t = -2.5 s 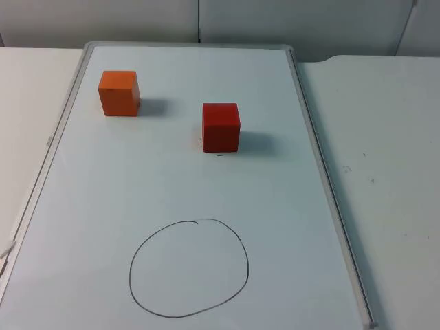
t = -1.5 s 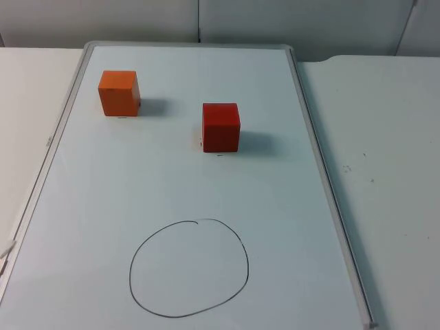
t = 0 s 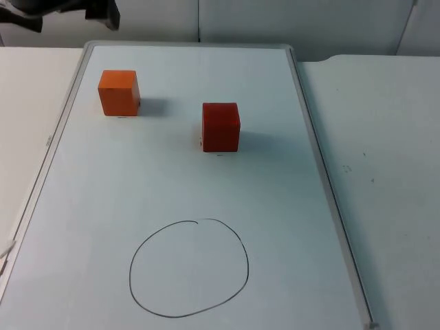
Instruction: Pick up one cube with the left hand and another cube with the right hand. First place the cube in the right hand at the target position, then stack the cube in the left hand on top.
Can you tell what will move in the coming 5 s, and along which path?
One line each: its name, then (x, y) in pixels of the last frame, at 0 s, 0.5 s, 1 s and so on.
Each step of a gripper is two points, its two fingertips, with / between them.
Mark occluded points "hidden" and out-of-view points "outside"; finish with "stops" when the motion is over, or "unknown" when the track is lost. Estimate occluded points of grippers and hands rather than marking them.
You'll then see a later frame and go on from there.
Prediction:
left gripper: (39, 32)/(114, 30) (85, 74)/(151, 74) (91, 99)/(154, 98) (97, 98)/(141, 99) outside outside outside outside outside outside outside

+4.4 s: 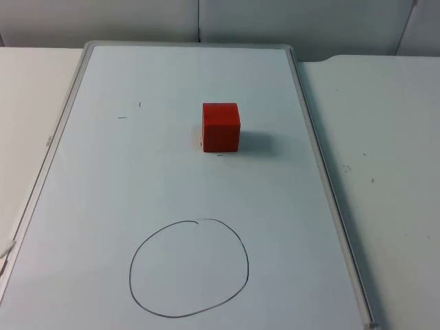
red cube: (221, 127) (221, 127) (221, 127) (225, 107) (236, 1) hidden hidden hidden (407, 181) (277, 219) (222, 243)
right gripper: outside (188, 69)/(266, 67) (188, 130)/(257, 129) (200, 111)/(252, 108) outside outside outside outside (385, 191)/(423, 162) (257, 230)/(295, 204) (204, 255)/(241, 230)

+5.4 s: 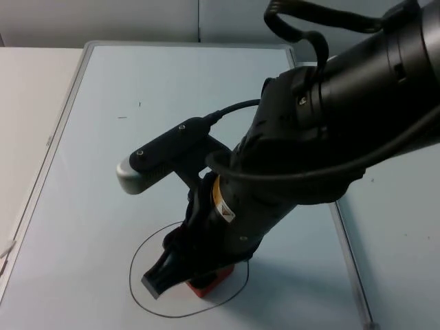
orange cube: hidden hidden hidden hidden hidden hidden hidden (203, 167) (200, 198) (191, 213) (191, 215)
left gripper: outside outside outside outside outside outside outside (182, 155)/(225, 183) (181, 186)/(220, 213) (173, 201)/(211, 227) (174, 202)/(211, 229)
right gripper: (184, 270)/(219, 245) (172, 277)/(231, 237) outside outside outside outside outside outside outside outside outside

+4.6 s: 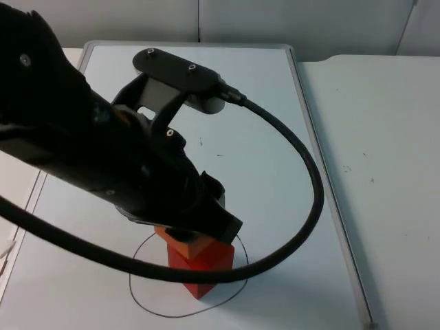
orange cube: (189, 216) (191, 214) (190, 221) (189, 227) stops
left gripper: (172, 204)/(209, 230) (174, 202)/(211, 229) (173, 208)/(210, 235) (172, 214)/(209, 241) (159, 205)/(223, 254) outside outside outside outside outside outside

